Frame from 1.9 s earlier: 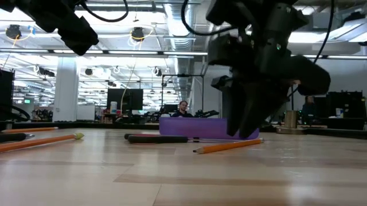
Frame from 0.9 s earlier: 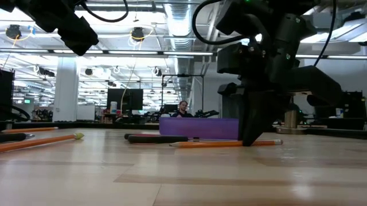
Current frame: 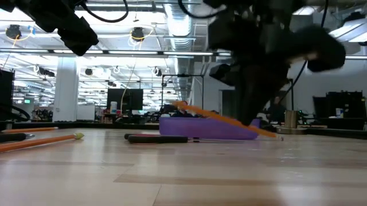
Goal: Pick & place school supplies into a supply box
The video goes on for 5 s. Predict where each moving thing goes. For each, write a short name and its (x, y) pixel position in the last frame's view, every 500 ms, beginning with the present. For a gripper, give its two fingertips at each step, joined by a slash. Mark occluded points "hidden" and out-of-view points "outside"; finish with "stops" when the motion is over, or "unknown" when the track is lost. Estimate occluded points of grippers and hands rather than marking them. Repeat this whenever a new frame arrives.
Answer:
orange pencil: (227, 120) (213, 60) (211, 126) (214, 135) stops
robot's left gripper: (97, 41)/(89, 32) (99, 39)/(90, 29) (98, 39)/(89, 29) (97, 39)/(88, 29) (96, 40)/(88, 29) (99, 46)/(93, 35) (110, 58)/(112, 49) (106, 53)/(109, 41) (122, 50)/(126, 38) (117, 86)/(125, 77) (71, 80)/(80, 71)
robot's right gripper: (246, 124)/(246, 124) (226, 66)/(226, 66) (211, 113)/(211, 113) (209, 103)/(209, 103) (239, 63)/(239, 63) (276, 78)/(276, 78) (268, 84)/(268, 84) (273, 51)/(273, 51) outside outside outside

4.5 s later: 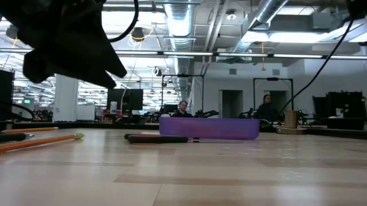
orange pencil with yellow eraser cap: (37, 142) (37, 142) (37, 142) (37, 142) (37, 142) (37, 142) (37, 142) (38, 143) (41, 143) (45, 143) (57, 131)
robot's left gripper: (117, 86)/(125, 77) (71, 80)/(80, 71) (38, 100)/(48, 101) (28, 109)/(42, 111) (51, 110)/(66, 110) (48, 121)/(64, 122) (40, 149)/(57, 152) (43, 154)/(53, 156) (48, 156)/(51, 156) (54, 150)/(56, 150) (72, 131)/(74, 132)

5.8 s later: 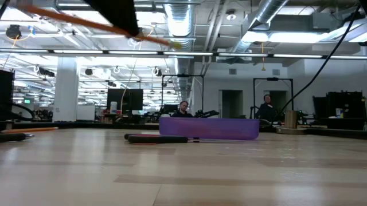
orange pencil with yellow eraser cap: (99, 26) (151, 24) (209, 54) (229, 71) (230, 88) (223, 101) (214, 113) (211, 124) (211, 132) stops
robot's left gripper: (130, 37)/(130, 37) (168, 30)/(169, 30) (222, 55)/(222, 55) (235, 64)/(235, 64) (236, 90)/(236, 90) (220, 99)/(220, 99) (212, 116)/(212, 116) (213, 115)/(214, 116) (222, 64)/(224, 60) (197, 37)/(199, 30) (123, 53)/(126, 48)
robot's right gripper: outside outside outside outside outside outside outside outside outside outside (343, 24)/(343, 24)

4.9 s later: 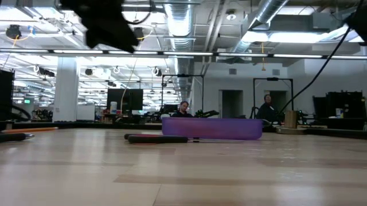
black pen: (11, 137) (11, 137) (11, 137) (11, 137) (11, 137) (11, 137) (11, 137) (11, 137) (16, 138) (39, 111) (123, 79)
robot's left gripper: (138, 52)/(141, 46) (81, 59)/(84, 51) outside/(2, 91) outside outside outside outside outside outside outside (133, 71)/(134, 71)
robot's right gripper: (353, 23)/(353, 23) (340, 25)/(340, 25) (364, 30)/(364, 30) outside outside outside outside outside outside outside outside

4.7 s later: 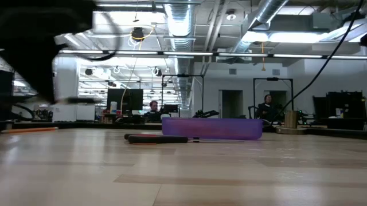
black pen: (49, 100) (172, 65) (200, 103) (211, 125) (212, 131) stops
robot's left gripper: (49, 105)/(50, 105) (173, 68)/(174, 68) (206, 102)/(207, 102) (216, 119)/(217, 120) (209, 118)/(212, 121) (203, 73)/(206, 73) outside outside outside outside (163, 77)/(165, 68)

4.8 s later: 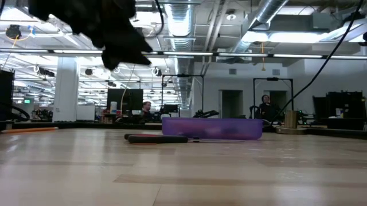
scissors with black and red handles: (179, 139) (179, 139) (179, 139) (179, 139) (178, 139) (179, 140) (181, 140) (193, 119) (210, 84) (209, 89) (207, 104)
robot's left gripper: (152, 60)/(153, 50) (176, 110)/(180, 106) (151, 124)/(151, 129) (147, 126)/(147, 131) (144, 142)/(144, 148) (142, 145)/(142, 149) (144, 146)/(144, 148) (165, 129)/(166, 130) (178, 86)/(179, 87) (185, 87)/(186, 87) (186, 107)/(187, 108)

